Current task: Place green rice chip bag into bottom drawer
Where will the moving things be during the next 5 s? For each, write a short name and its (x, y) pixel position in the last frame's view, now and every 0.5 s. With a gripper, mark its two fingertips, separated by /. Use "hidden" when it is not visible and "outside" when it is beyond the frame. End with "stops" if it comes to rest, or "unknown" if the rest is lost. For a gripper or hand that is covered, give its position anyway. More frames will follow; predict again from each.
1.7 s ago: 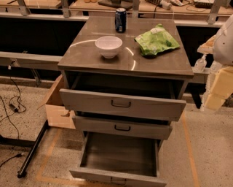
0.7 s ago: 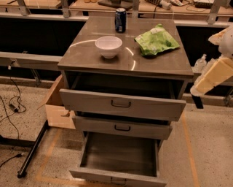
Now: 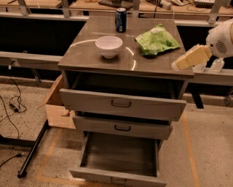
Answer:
robot gripper with yellow fingers: (173, 66)/(209, 32) (170, 67)/(207, 33) (162, 61)/(197, 33) (150, 53)/(184, 32) (142, 49)/(174, 32) (137, 45)/(170, 29) (133, 44)/(166, 30) (130, 45)/(164, 32) (134, 44)/(160, 34) (139, 43)/(156, 36) (146, 41)/(154, 38)

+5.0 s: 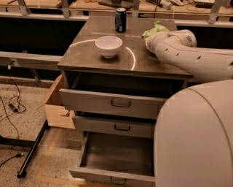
green rice chip bag: (158, 37) (169, 39) (181, 41) (179, 41) (181, 43) (182, 46) (177, 47) (170, 56) (158, 71) (141, 89) (124, 106)
robot gripper with yellow fingers: (146, 41)/(154, 38) (160, 41)/(167, 38) (174, 42)/(179, 39) (172, 41)/(178, 39) (176, 42)/(181, 39) (181, 43)/(185, 40) (182, 44)/(185, 40) (175, 52)/(179, 47) (163, 68)/(167, 63) (147, 88)/(150, 82) (131, 108)/(133, 101)

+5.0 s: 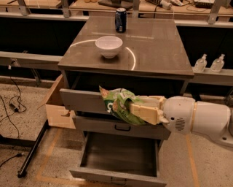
green rice chip bag: (124, 106) (120, 120) (119, 127) (120, 131) (124, 136) (123, 142) (121, 145) (118, 148) (118, 150) (116, 153) (115, 155)
robot gripper with yellow fingers: (131, 108)/(133, 101) (126, 122)/(128, 115) (125, 129)/(127, 121) (125, 133)/(128, 125) (128, 139)/(130, 131) (127, 145)/(130, 138) (125, 149)/(127, 142) (122, 151)/(125, 144) (121, 153)/(124, 147) (120, 156)/(122, 150) (118, 159)/(120, 152)

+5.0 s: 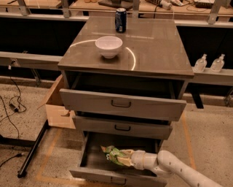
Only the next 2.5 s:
robot gripper with yellow fingers: (118, 159)/(120, 152) (118, 158)/(120, 151) (116, 158)/(120, 150) (115, 160)/(120, 150) (117, 163)/(126, 148) (120, 167)/(134, 145)

